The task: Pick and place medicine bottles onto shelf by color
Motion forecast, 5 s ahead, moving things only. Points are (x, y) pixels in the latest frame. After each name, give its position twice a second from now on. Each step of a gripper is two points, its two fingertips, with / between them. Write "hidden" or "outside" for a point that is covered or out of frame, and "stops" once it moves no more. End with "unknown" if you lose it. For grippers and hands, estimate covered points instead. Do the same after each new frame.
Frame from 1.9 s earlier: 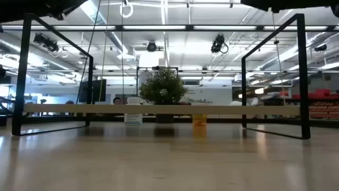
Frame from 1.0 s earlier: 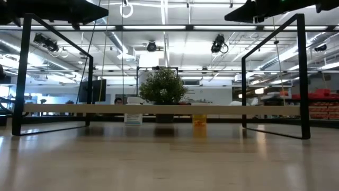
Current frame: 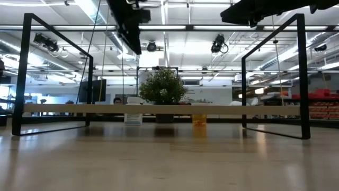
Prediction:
white medicine bottle with blue label: (133, 111) (133, 111) (133, 111) (133, 111) (133, 111) (130, 103) (126, 93) (122, 83) (112, 89) (109, 89) (108, 89)
robot's left gripper: (139, 56)/(141, 56) (139, 85)/(138, 85) (134, 98)/(133, 97) (137, 103)/(137, 103) (136, 103)/(135, 103) (133, 102)/(133, 103) (132, 80)/(131, 79) (125, 74)/(121, 71) (114, 81)/(112, 79) (109, 85)/(107, 84) (109, 84)/(105, 83)

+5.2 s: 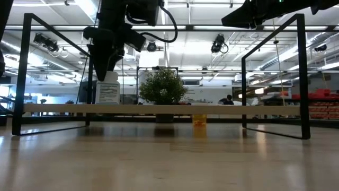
robot's left gripper: (106, 81)/(101, 81) (108, 65)/(103, 61) (98, 29)/(85, 9) outside outside outside outside outside outside (2, 68)/outside (81, 52)/(60, 43)

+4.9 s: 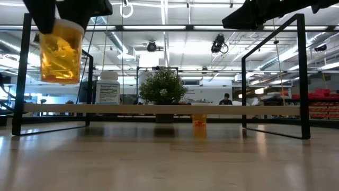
amber pill bottle with white cap: (61, 52) (87, 66) (90, 71) (84, 83) stops
robot's left gripper: (76, 47)/(50, 34) (99, 61)/(84, 56) (102, 62)/(87, 57) (93, 77)/(77, 75) (92, 76)/(76, 75) (94, 76)/(78, 75) (96, 54)/(81, 48) (135, 14)/outside (193, 17)/(194, 7) (180, 20)/(180, 14) outside
robot's right gripper: (222, 22)/(223, 27) (222, 23)/(223, 27) (222, 24)/(223, 28) (222, 25)/(223, 28) (222, 25)/(223, 28) (222, 24)/(223, 28) (222, 24)/(223, 28) (223, 17)/(223, 22) outside outside outside

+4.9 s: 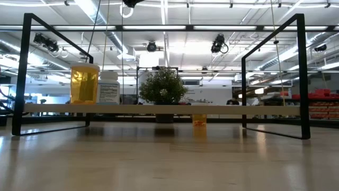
white medicine bottle with blue label: hidden hidden hidden hidden (337, 101) (336, 101) (320, 80) (251, 41) (167, 68) (160, 75) (154, 82)
robot's right gripper: outside outside outside/(303, 8) outside/(333, 43) outside/(313, 70) outside/(314, 62) outside/(324, 57) outside/(214, 18) (161, 56)/(162, 60) (148, 64)/(151, 69) (150, 70)/(153, 74)

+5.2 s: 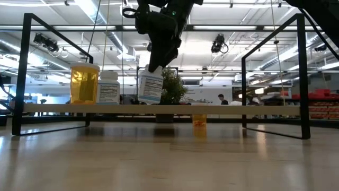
robot's right gripper: (151, 70)/(153, 74) (153, 76)/(156, 80) (151, 75)/(153, 79) (154, 71)/(157, 77) (182, 24)/(184, 36) outside/(237, 15) outside outside outside outside outside

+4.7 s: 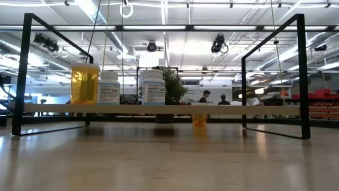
white medicine bottle with blue label: hidden hidden hidden hidden hidden hidden hidden (215, 8) (185, 20) (192, 56) (200, 68)
robot's right gripper: outside outside outside outside outside outside outside outside/(219, 13) outside/(184, 7) (195, 51)/(196, 54) (202, 54)/(203, 59)

